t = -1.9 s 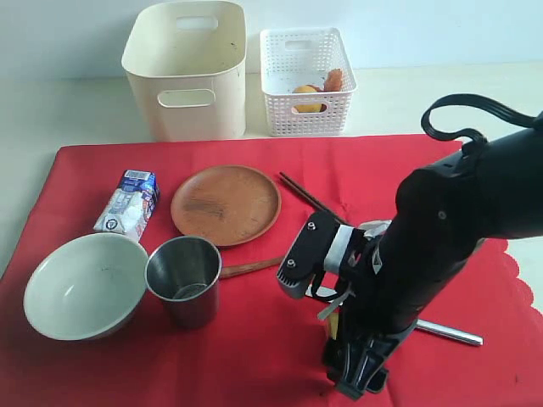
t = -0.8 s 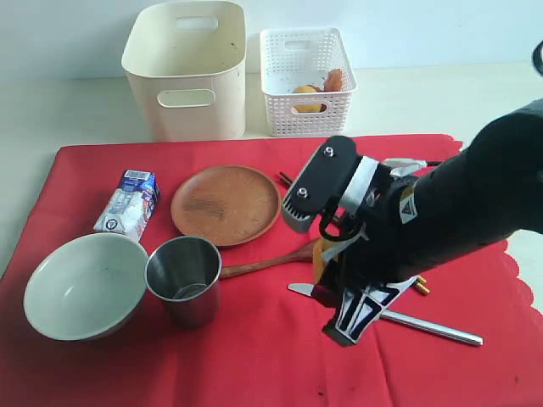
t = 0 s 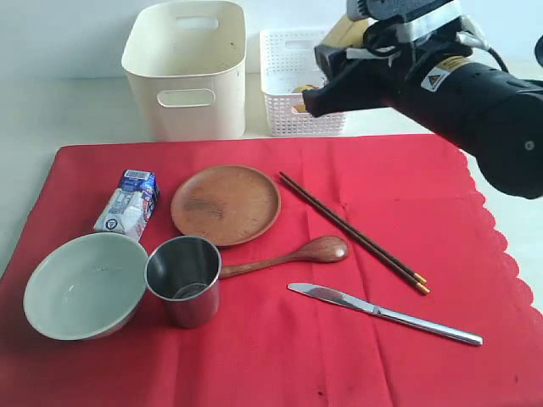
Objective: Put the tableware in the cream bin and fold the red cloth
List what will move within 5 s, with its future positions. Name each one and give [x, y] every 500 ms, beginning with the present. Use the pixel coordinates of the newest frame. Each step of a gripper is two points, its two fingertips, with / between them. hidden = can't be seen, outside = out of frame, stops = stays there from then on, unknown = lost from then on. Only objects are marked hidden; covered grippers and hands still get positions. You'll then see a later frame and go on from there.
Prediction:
yellow cheese wedge: [346, 36] [334, 35] hidden hidden hidden [286, 82] [286, 82] [286, 82] [286, 82] hidden hidden
robot's right gripper: [314, 55]/[360, 35] [311, 42]/[357, 24] [294, 58]/[329, 44] [279, 49]/[311, 37] [278, 67]/[309, 56] [271, 70]/[317, 53] [275, 32]/[326, 9] [207, 77]/[255, 50] [127, 166]/[166, 123] [151, 186]/[134, 122] [153, 215]/[119, 161]

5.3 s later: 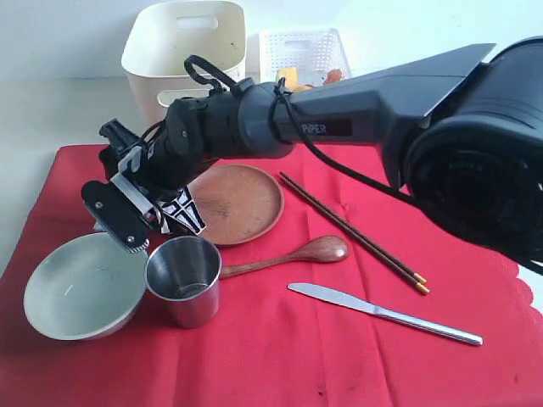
blue and white milk carton: [128, 205] [125, 203] [137, 113] [149, 23] [209, 21] [281, 40] [316, 62] [320, 73] stops
robot's right gripper: [152, 221]/[114, 176] [145, 208]/[118, 180] [105, 133]/[89, 93] [133, 21]/outside outside [308, 46]/[329, 30] [297, 53]/[319, 37] [299, 30]/[342, 1] [321, 21]/outside [239, 53]/[283, 33] [156, 152]/[196, 119]

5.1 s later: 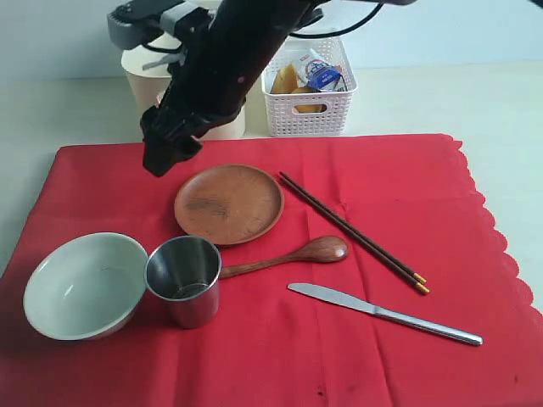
white bowl: [86, 287] [86, 287] [86, 287] [86, 287] [86, 286] [85, 282] [76, 177] [118, 24] [156, 13] [174, 31] [179, 34]
robot's right gripper: [151, 167]/[189, 132] [131, 206]/[168, 167] [93, 240]/[133, 197] [81, 251]/[126, 213] [96, 269]/[133, 237] [109, 255]/[113, 252] [86, 171]/[90, 168] outside outside [208, 17]/[212, 17] [212, 17]/[216, 16]

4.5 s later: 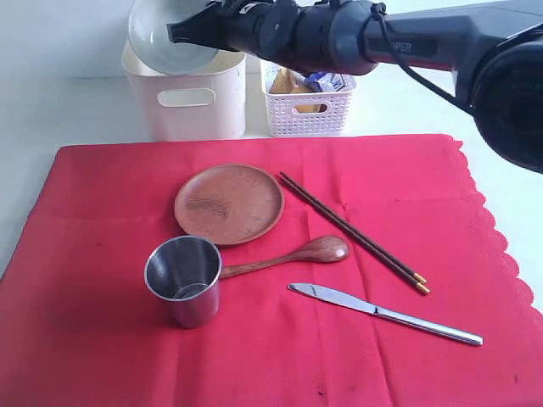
white bowl: [174, 31] [179, 34] [195, 82] [185, 83] stops
robot's right gripper: [208, 17]/[212, 17] [212, 17]/[216, 16] [198, 22]/[232, 17] [194, 21]/[236, 15] outside [163, 6]/outside [189, 81]/[223, 64] [213, 94]/[251, 78] [185, 209]/[225, 180] [181, 261]/[226, 215] [193, 256]/[219, 223]

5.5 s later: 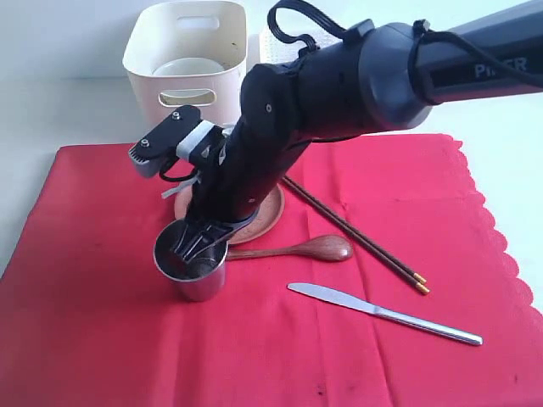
steel cup: [192, 259] [147, 231] [126, 198] [147, 136] [167, 73] [188, 10] [191, 52] [199, 85] [200, 92] stops
robot's right gripper: [200, 236]/[203, 233] [159, 209]/[163, 207] [140, 178]/[144, 175] [137, 165]/[141, 163] [130, 118]/[134, 116] outside [203, 43]/[207, 42] [190, 47]/[217, 41] [192, 8]/outside [286, 44]/[287, 44] [282, 148]/[283, 148]

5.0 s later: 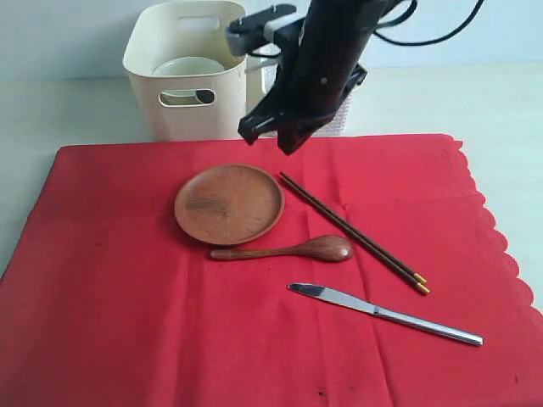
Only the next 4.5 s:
brown wooden plate: [229, 204] [229, 204] [229, 204] [226, 206] [216, 212] [209, 217] [200, 216] [187, 211] [174, 207] [138, 156]
wooden spoon: [285, 250] [285, 250] [285, 250] [285, 251] [285, 254] [286, 256] [286, 257] stops
robot's right gripper: [282, 148]/[283, 148] [274, 153]/[274, 153] [251, 157]/[273, 152] [247, 184]/[273, 176] [245, 182]/[249, 181] [239, 186]/[253, 183] [239, 204]/[257, 201] [240, 207]/[250, 206] [214, 178]/[219, 178] [188, 129]/[193, 132]

